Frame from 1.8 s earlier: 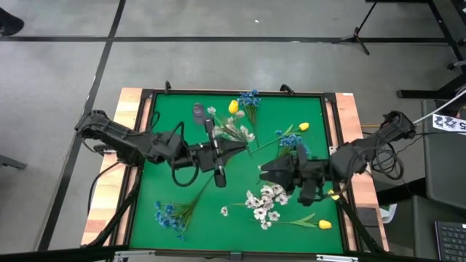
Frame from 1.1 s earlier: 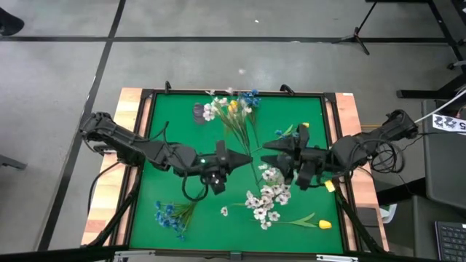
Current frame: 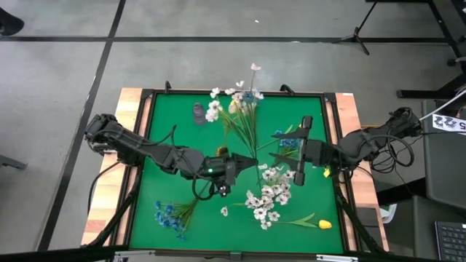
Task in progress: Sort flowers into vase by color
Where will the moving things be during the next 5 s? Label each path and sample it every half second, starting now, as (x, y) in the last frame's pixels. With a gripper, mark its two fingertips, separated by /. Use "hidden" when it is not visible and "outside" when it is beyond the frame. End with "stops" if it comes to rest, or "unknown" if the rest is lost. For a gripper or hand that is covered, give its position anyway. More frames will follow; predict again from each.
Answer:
pale pink-white flower bunch: (240, 113) (241, 111) (242, 109) (240, 114) (238, 119) (236, 126) (255, 132) (275, 156) (264, 171) (250, 169) (240, 173)
robot's left gripper: (257, 161)/(257, 161) (259, 153)/(259, 153) (260, 153)/(260, 152) (260, 154)/(260, 154) (260, 154)/(260, 153) (260, 164)/(259, 162) (256, 152)/(257, 157) (256, 138)/(257, 147) (259, 145)/(257, 153) (261, 149)/(260, 157) (261, 148)/(260, 156)
robot's right gripper: (269, 154)/(271, 138) (263, 152)/(265, 137) (255, 148)/(257, 134) (252, 147)/(254, 133) (253, 143)/(253, 141) (254, 143)/(254, 142) (266, 130)/(266, 129) (277, 149)/(277, 148) (264, 156)/(264, 155) (254, 154)/(254, 153) (254, 155)/(254, 154)

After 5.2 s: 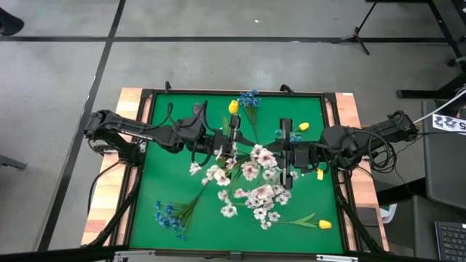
pale pink-white flower bunch: (240, 173) (233, 172) (224, 180) (198, 211) (156, 221) (156, 218) (162, 214) (165, 215) (173, 218) (186, 219) (194, 219)
robot's left gripper: (262, 149)/(261, 157) (264, 148)/(264, 149) (252, 145)/(252, 146) (220, 176)/(220, 177) (186, 197)/(187, 198) (188, 195)/(188, 196) (191, 192)/(191, 192) (193, 196)/(193, 196) (199, 205)/(199, 205) (209, 207)/(209, 208) (214, 210)/(214, 211)
robot's right gripper: (253, 156)/(253, 154) (253, 156)/(253, 152) (283, 153)/(282, 141) (309, 223)/(304, 215) (281, 241)/(278, 233) (262, 246)/(261, 238) (250, 232)/(252, 224) (248, 217)/(252, 209) (248, 212)/(254, 204) (244, 219)/(249, 210) (237, 236)/(240, 226)

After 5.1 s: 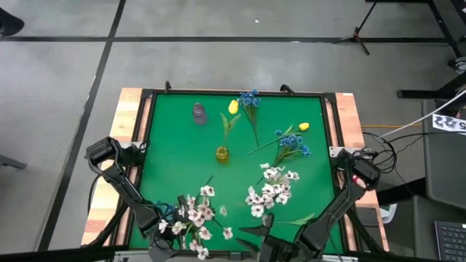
pale pink-white flower bunch: (195, 220) (195, 219) (195, 219) (198, 217) (204, 229) (220, 234) (234, 232) (239, 224) (245, 217) (250, 215) (252, 214)
robot's left gripper: (214, 210)/(214, 211) (214, 210)/(214, 211) (214, 210)/(214, 211) (218, 216)/(218, 217) (237, 225)/(237, 226) (257, 221)/(257, 221) (264, 212)/(264, 212) (264, 203)/(264, 204) (265, 203)/(265, 204) (266, 202)/(266, 203) (265, 198)/(266, 206)
robot's right gripper: (236, 237)/(239, 227) (232, 223)/(236, 215) (229, 229)/(233, 220) (263, 235)/(269, 226) outside/(330, 256) outside stops

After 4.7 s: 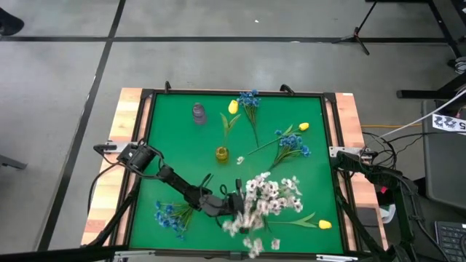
pale pink-white flower bunch: (252, 215) (252, 213) (252, 212) (252, 211) (252, 211) (252, 211) (252, 211) (256, 208) (258, 203) stops
white flower bunch: (274, 191) (272, 189) (269, 186) (267, 184) stops
robot's left gripper: (265, 201)/(266, 203) (265, 196)/(266, 207) (258, 195)/(261, 206) (256, 197)/(259, 209) (249, 201)/(253, 213) (250, 201)/(254, 214) (253, 203)/(256, 213) (255, 207)/(255, 208) (257, 204)/(257, 204) stops

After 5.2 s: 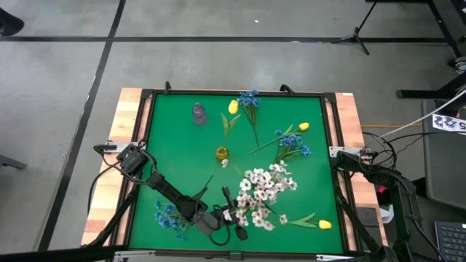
robot's left gripper: (256, 201)/(256, 202) (256, 200)/(257, 202) (253, 198)/(256, 206) (245, 207)/(249, 217) (214, 208)/(220, 219) (183, 179)/(189, 192) (188, 200)/(185, 213) (190, 186)/(193, 194) (191, 189)/(195, 195) (191, 193)/(194, 200) (193, 197)/(197, 203)
robot's right gripper: outside outside outside outside outside outside outside outside/(321, 261) (294, 219)/(299, 215) (288, 173)/(291, 165) (280, 166)/(282, 158)

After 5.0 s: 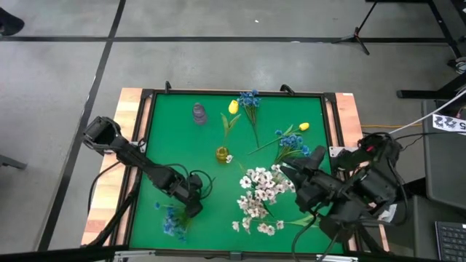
blue flower bunch: (181, 215) (181, 215) (180, 215) (175, 211) (168, 194) (166, 158) (171, 113) (169, 81) (167, 79) (163, 84) (158, 83)
robot's left gripper: (193, 197)/(197, 203) (196, 201)/(200, 207) (195, 199)/(199, 205) (196, 200)/(198, 203) (190, 194)/(190, 194) (191, 150)/(191, 150) (195, 106)/(195, 106) (186, 78)/(186, 79) (178, 84)/(178, 84) (172, 88)/(172, 89) (168, 89)/(168, 89)
robot's right gripper: (280, 166)/(282, 158) (280, 168)/(281, 160) (279, 168)/(280, 160) (280, 168)/(281, 160) (280, 168)/(281, 160) (279, 170)/(280, 162) stops

